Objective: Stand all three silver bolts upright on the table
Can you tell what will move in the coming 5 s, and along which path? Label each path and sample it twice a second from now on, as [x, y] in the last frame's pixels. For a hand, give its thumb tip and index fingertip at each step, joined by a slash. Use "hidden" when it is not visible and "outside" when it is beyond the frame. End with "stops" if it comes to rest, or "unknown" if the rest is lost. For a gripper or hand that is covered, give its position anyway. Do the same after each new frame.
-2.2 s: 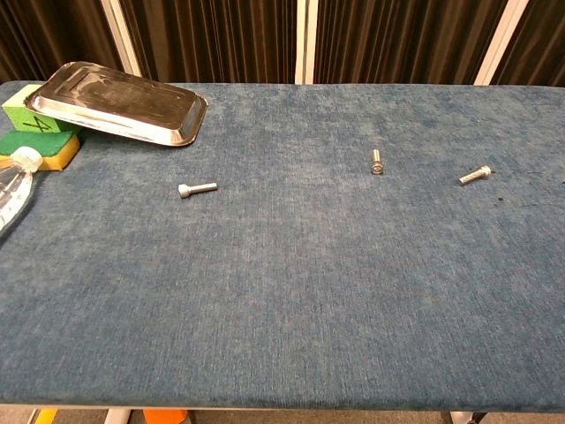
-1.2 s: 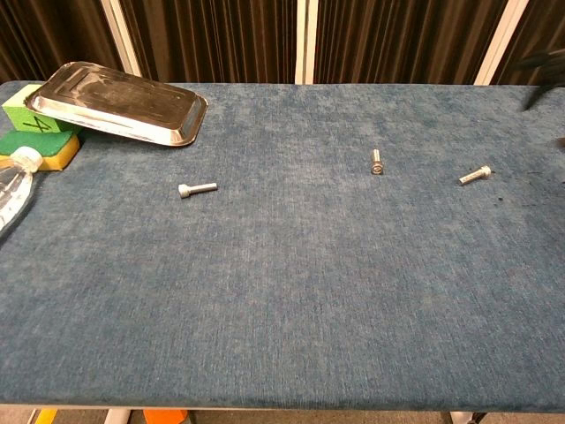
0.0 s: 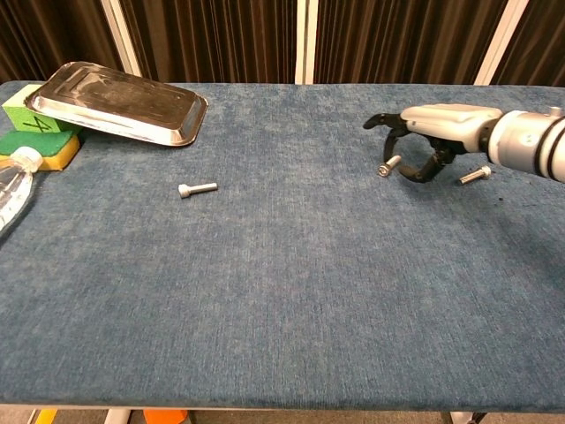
silver bolt: [389, 166] [403, 176] [404, 178] [404, 178] [406, 172] [407, 166] [404, 164] [401, 168] stops
right robot hand: [398, 168]/[388, 162] [423, 163]/[408, 146] [423, 175]/[408, 158] [421, 182]/[410, 171] [421, 170]/[412, 165] [420, 155]/[412, 153] [416, 151]/[408, 150] [410, 157]/[402, 155] [409, 159]/[400, 157] [429, 156]/[408, 136] [457, 165]/[434, 140]

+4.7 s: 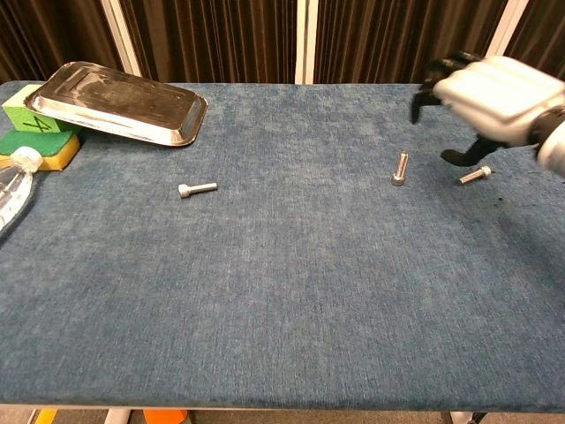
silver bolt: [476, 175] [476, 175] [476, 175] [474, 173] [468, 166] [469, 162] stops
right robot hand: [442, 155]/[414, 122] [466, 172]/[448, 153] [471, 181]/[462, 172] [467, 180]/[461, 174] [470, 164]/[462, 159] [478, 154]/[470, 149] [481, 154]/[473, 149] [486, 155]/[472, 147] [541, 111]/[519, 93] outside outside
left robot hand: outside outside outside outside outside outside outside outside outside [97, 114]/[121, 79] [163, 169]/[175, 144]

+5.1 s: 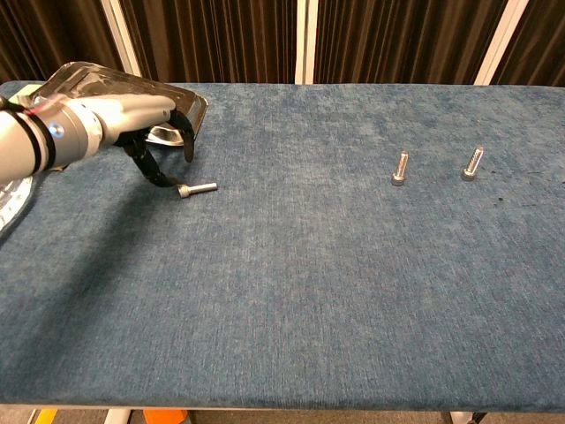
silver bolt: [197, 189] [199, 193] [199, 191] [199, 197] [199, 198] [203, 192] [210, 179] [205, 179] [200, 179] stops
left robot hand: [180, 183]/[189, 161] [200, 196]/[202, 178] [209, 201]/[210, 184] [213, 206]/[209, 194] [203, 205]/[204, 195] [208, 198]/[211, 188] [215, 184]/[216, 172] [211, 183]/[209, 172] [207, 184]/[209, 173] [176, 159]/[187, 135] [49, 78]/[64, 35]

